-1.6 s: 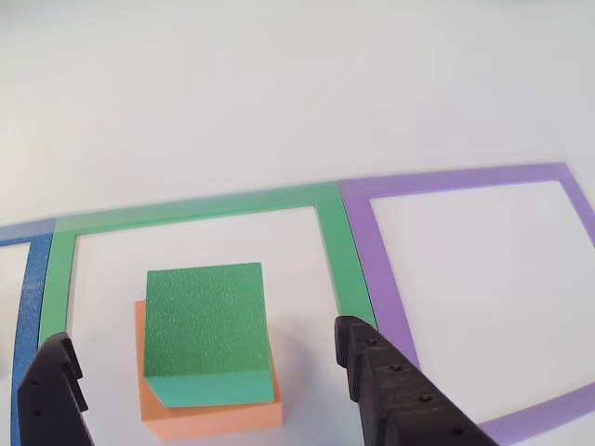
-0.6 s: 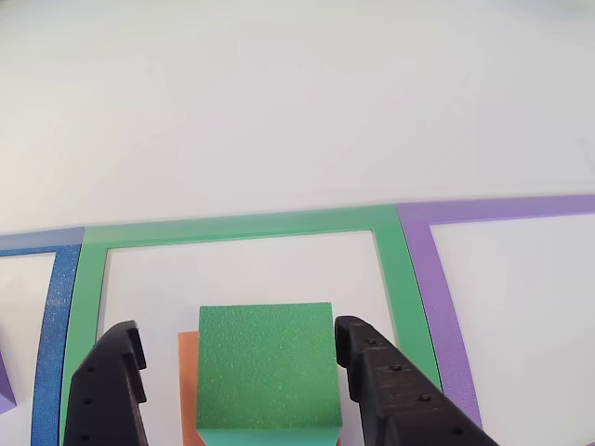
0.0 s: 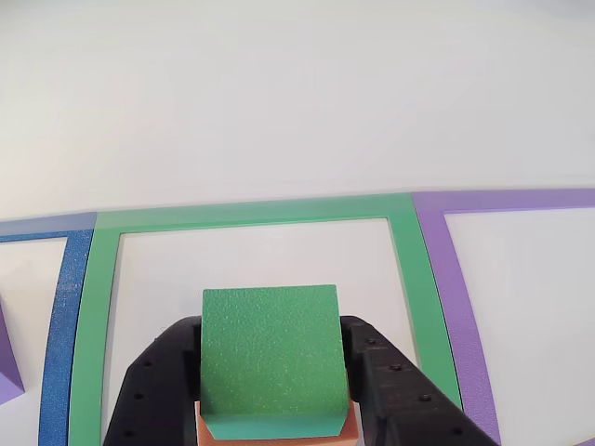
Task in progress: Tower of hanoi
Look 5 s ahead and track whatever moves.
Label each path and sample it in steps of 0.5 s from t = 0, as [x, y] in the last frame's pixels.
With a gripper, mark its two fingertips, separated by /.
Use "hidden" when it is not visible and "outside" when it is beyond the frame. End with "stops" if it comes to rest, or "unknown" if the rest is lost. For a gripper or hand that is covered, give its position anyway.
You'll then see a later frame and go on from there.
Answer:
green cube: [274, 361] [274, 361] [274, 361] [274, 361] [274, 361] [274, 361] [273, 362] [270, 362] [279, 413] [426, 188] hidden
small blue cube: hidden hidden hidden hidden hidden hidden hidden hidden hidden [52, 183] [134, 182]
orange cube: [276, 381] [223, 334] [170, 287] [116, 240] hidden hidden hidden hidden hidden [259, 175] [364, 224]
black two-finger gripper: [196, 319]/[346, 319] [196, 319]/[346, 319] [196, 319]/[346, 319] [196, 319]/[346, 319] [196, 319]/[346, 319] [196, 319]/[346, 319] [169, 320]/[345, 319] [135, 323]/[343, 319] [134, 322]/[342, 319] [268, 322]/[341, 319] [237, 323]/[341, 319]

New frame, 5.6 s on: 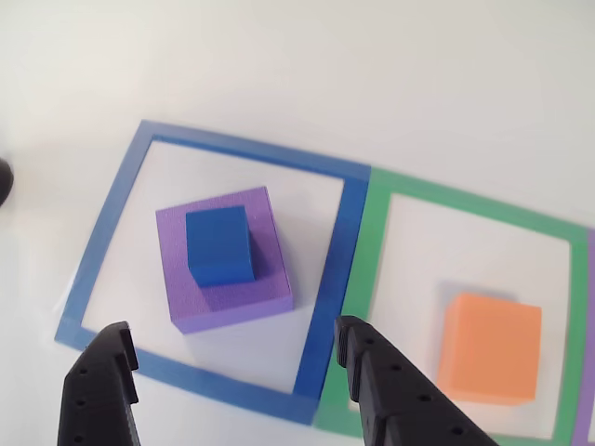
green cube: hidden hidden hidden hidden hidden hidden [557, 346] [414, 187] [348, 286] [282, 386] [286, 376]
small blue cube: [219, 246] [232, 285] [244, 324] [286, 349] [292, 349] [292, 349] [292, 349] [292, 349] [292, 349] [292, 349] [291, 342]
orange cube: [489, 348] [530, 388] [572, 427] [584, 437] [587, 439] [557, 432] [395, 354] [225, 225] [128, 334] [31, 443] [23, 441]
black two-finger gripper: [123, 323]/[342, 319] [119, 324]/[342, 319] [115, 324]/[341, 319] [133, 322]/[341, 319] [235, 319]/[344, 319] [235, 319]/[344, 319] [235, 319]/[344, 319] [235, 319]/[344, 319] [235, 319]/[344, 319] [235, 319]/[344, 319] [203, 320]/[344, 319]

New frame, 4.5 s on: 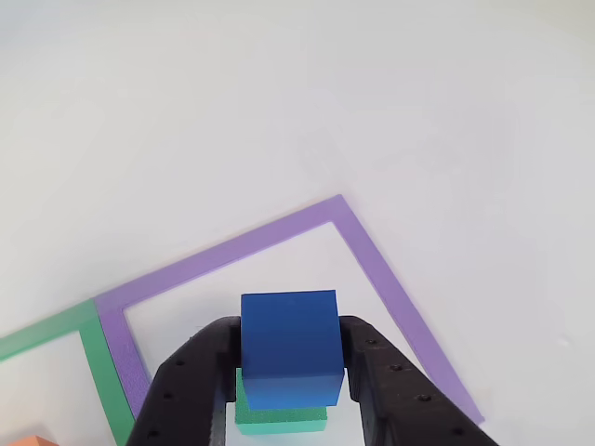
green cube: [282, 386] [286, 376] [291, 366] [295, 376] [332, 333] [404, 173] [455, 185] [505, 266] [535, 285] [561, 275] [580, 276]
small blue cube: [292, 349] [291, 342] [289, 335] [289, 354] [332, 327] [411, 164] [467, 167] [522, 236] [555, 249] [576, 234] [588, 223]
orange cube: [31, 443] [23, 441] [15, 438] [9, 436] hidden [216, 222] [226, 232] [219, 325] [214, 351] [218, 344] [232, 344]
black two-finger gripper: [235, 319]/[344, 319] [203, 320]/[344, 319] [171, 321]/[344, 319] [146, 321]/[343, 319] [207, 322]/[341, 319] [245, 321]/[341, 319] [135, 324]/[341, 319] [41, 340]/[341, 319] [12, 348]/[341, 319] [30, 343]/[341, 319] [67, 334]/[341, 319]

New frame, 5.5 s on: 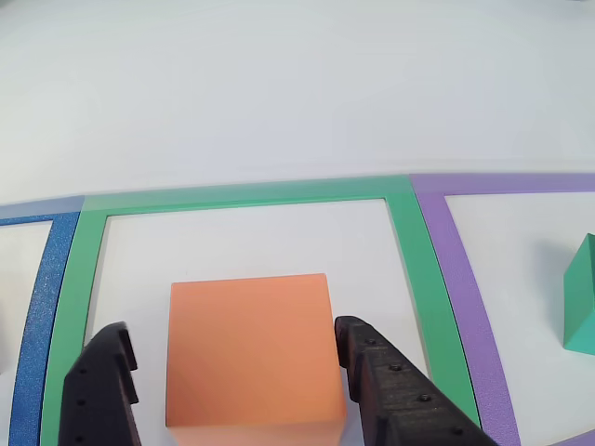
green cube: [589, 297] [589, 312] [574, 337] [557, 329] [570, 309] [590, 340] hidden hidden hidden hidden hidden
small blue cube: hidden hidden hidden [576, 324] [573, 284] hidden hidden hidden hidden hidden hidden
orange cube: [255, 363] [257, 364] [258, 364] [258, 364] [258, 364] [258, 364] [258, 364] [258, 364] [258, 364] [226, 341] [172, 301]
black two-finger gripper: [121, 324]/[341, 319] [151, 321]/[342, 319] [163, 320]/[342, 319] [163, 320]/[342, 319] [163, 320]/[342, 319] [163, 320]/[342, 319] [163, 320]/[342, 319] [163, 320]/[342, 319] [163, 320]/[342, 319] [189, 320]/[342, 319] [233, 321]/[342, 319]

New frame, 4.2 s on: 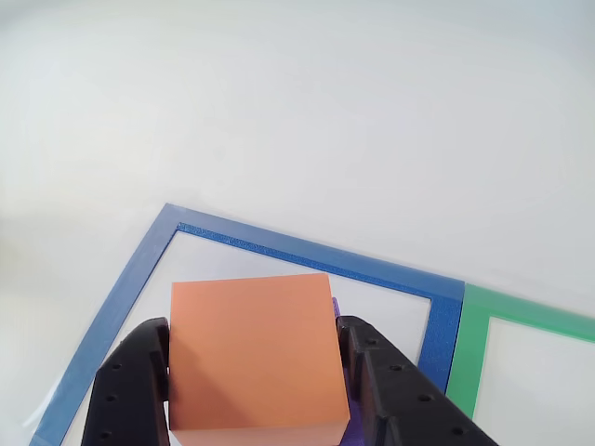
green cube: hidden hidden hidden [474, 242] [363, 211] [271, 205] [255, 295] [246, 346] [249, 367] [263, 376] [286, 368]
small blue cube: hidden hidden hidden [487, 236] [366, 205] [265, 196] [245, 277] [233, 321] [235, 340] [249, 348] [276, 339]
orange cube: [258, 364] [205, 325] [151, 286] [97, 246] hidden hidden hidden hidden hidden hidden hidden
black two-finger gripper: [163, 320]/[342, 319] [206, 321]/[342, 319] [250, 321]/[341, 319] [294, 322]/[341, 319] [215, 321]/[341, 319] [144, 322]/[341, 319] [106, 327]/[341, 319] [92, 329]/[341, 319] [94, 328]/[341, 319] [110, 325]/[341, 319] [168, 321]/[342, 319]

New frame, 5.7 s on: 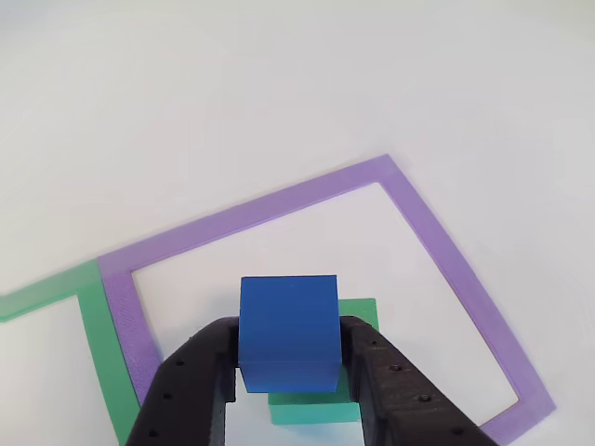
green cube: [323, 361] [403, 299] [443, 159] [505, 204] [560, 256] [588, 330] [590, 305] [592, 286] [514, 245] [436, 205] [374, 172]
small blue cube: [289, 333] [289, 333] [289, 333] [289, 333] [289, 333] [289, 333] [289, 333] [287, 335] [261, 295] [235, 254] [215, 222]
orange cube: hidden hidden [73, 186] [37, 218] [9, 243] hidden hidden hidden hidden hidden [46, 252]
black two-finger gripper: [233, 319]/[345, 319] [233, 319]/[345, 319] [233, 319]/[345, 319] [233, 319]/[345, 319] [233, 319]/[345, 319] [233, 319]/[345, 319] [226, 319]/[345, 319] [188, 319]/[344, 319] [226, 320]/[343, 319] [264, 321]/[342, 319] [295, 322]/[341, 319]

